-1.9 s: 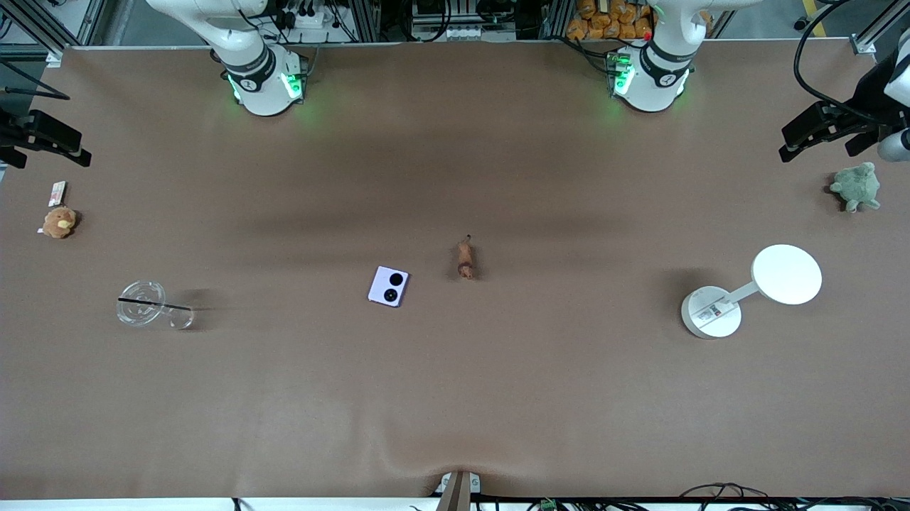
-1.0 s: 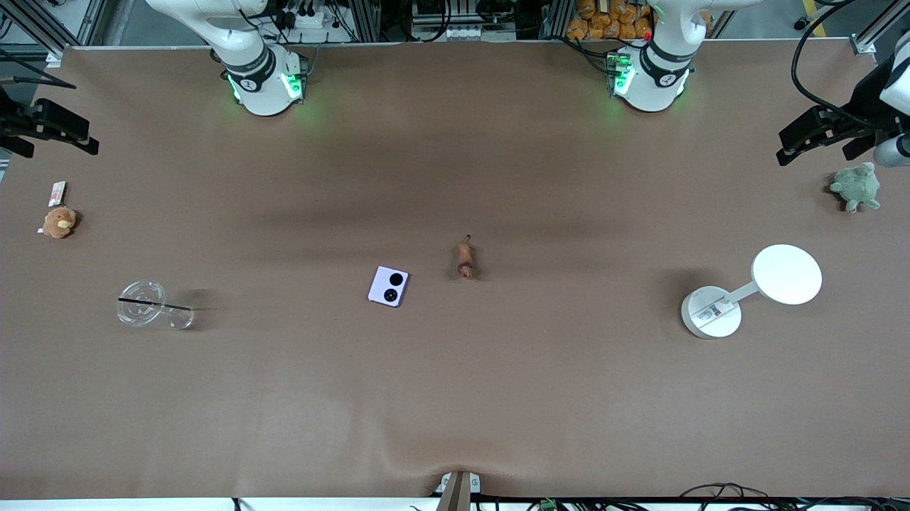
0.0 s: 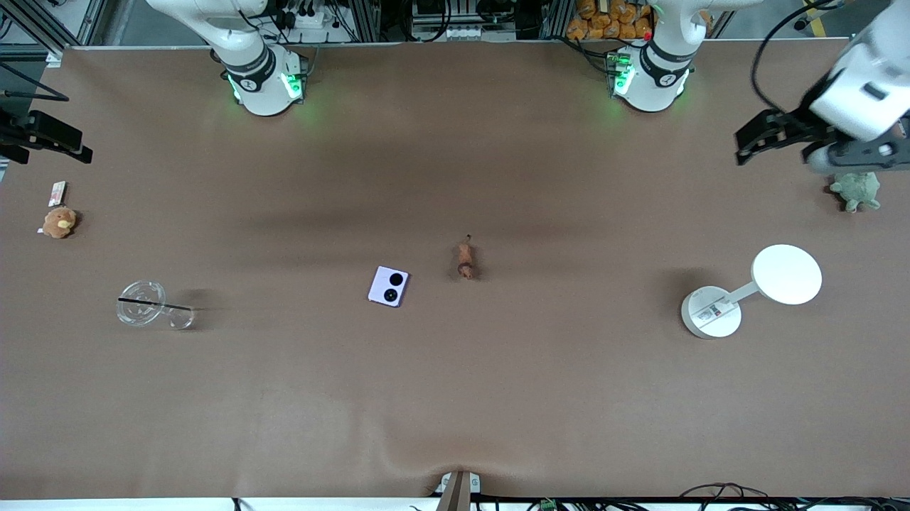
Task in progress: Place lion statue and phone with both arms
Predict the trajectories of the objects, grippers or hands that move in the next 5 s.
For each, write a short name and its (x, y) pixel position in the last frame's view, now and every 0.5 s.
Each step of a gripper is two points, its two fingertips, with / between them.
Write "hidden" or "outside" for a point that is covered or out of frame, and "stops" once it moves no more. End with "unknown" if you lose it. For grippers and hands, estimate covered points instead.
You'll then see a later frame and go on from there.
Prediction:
robot's left gripper: (741, 163)/(801, 160) (648, 205)/(702, 203) (540, 234)/(588, 229) (486, 252)/(530, 246) (453, 264)/(493, 259) (441, 267)/(479, 262) (453, 271)/(475, 268) (458, 278)/(473, 276) (507, 294)/(524, 290) (595, 306)/(613, 303) (638, 317)/(655, 316)
robot's right gripper: (31, 158)/(89, 157) (30, 169)/(88, 169) (37, 185)/(94, 185) (47, 209)/(103, 209) (52, 214)/(107, 214) (55, 217)/(108, 217) (64, 214)/(116, 214) (106, 213)/(151, 209) (183, 220)/(214, 217) (281, 253)/(314, 256) (339, 275)/(373, 283)

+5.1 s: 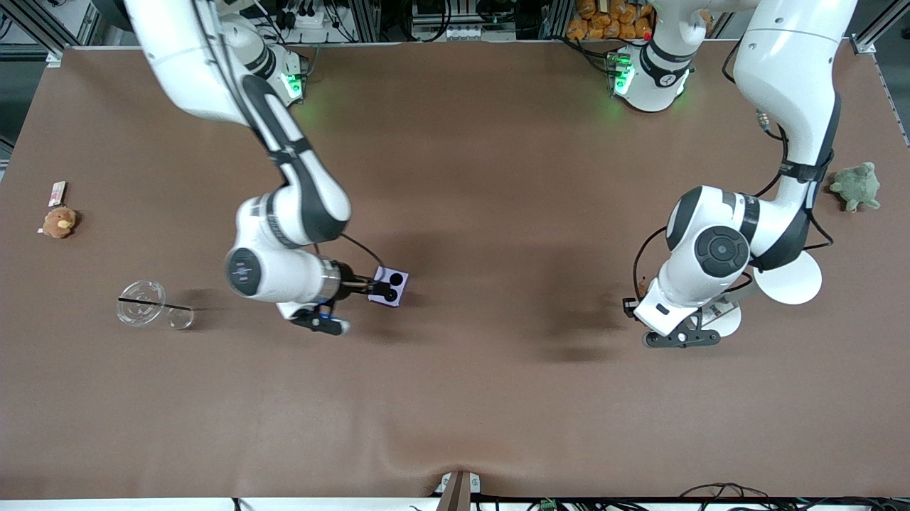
lavender folded phone: (388, 287) (389, 287) (391, 287) (392, 287) (389, 288) (354, 298) (259, 307) (225, 313) (216, 320) stops
robot's left gripper: (637, 319)/(654, 318) (642, 321)/(658, 321) (647, 320)/(663, 320) (649, 319)/(665, 319) (659, 320)/(675, 320) (659, 319)/(675, 320) (650, 320)/(688, 322) (642, 315)/(686, 319) (656, 293)/(708, 298) (720, 262)/(780, 262) (750, 222)/(814, 221)
robot's right gripper: (354, 280)/(388, 287) (358, 282)/(393, 290) (365, 286)/(399, 296) (368, 288)/(402, 298) (375, 289)/(403, 299) (333, 303)/(363, 316) (237, 315)/(271, 319) (211, 322)/(244, 321) (199, 329)/(230, 327) (195, 330)/(231, 328) (166, 332)/(206, 329)

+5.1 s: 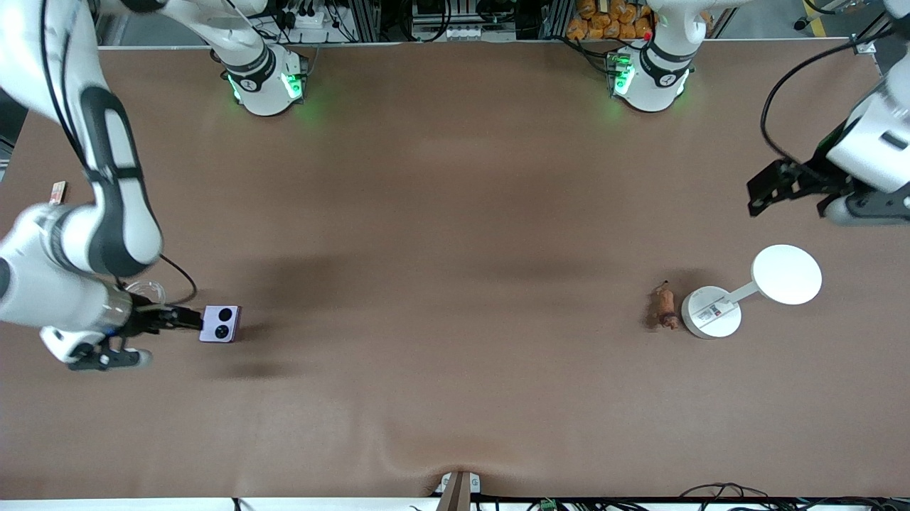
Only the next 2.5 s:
robot's left gripper: (754, 213)/(817, 213) (742, 170)/(805, 171) (741, 158)/(804, 159) (759, 152)/(821, 151) (772, 155)/(836, 153) (769, 161)/(831, 159)
robot's right gripper: (159, 328)/(199, 324) (176, 273)/(220, 270) (154, 237)/(203, 233) (46, 181)/(104, 183) (44, 165)/(102, 168) (46, 171)/(103, 172)

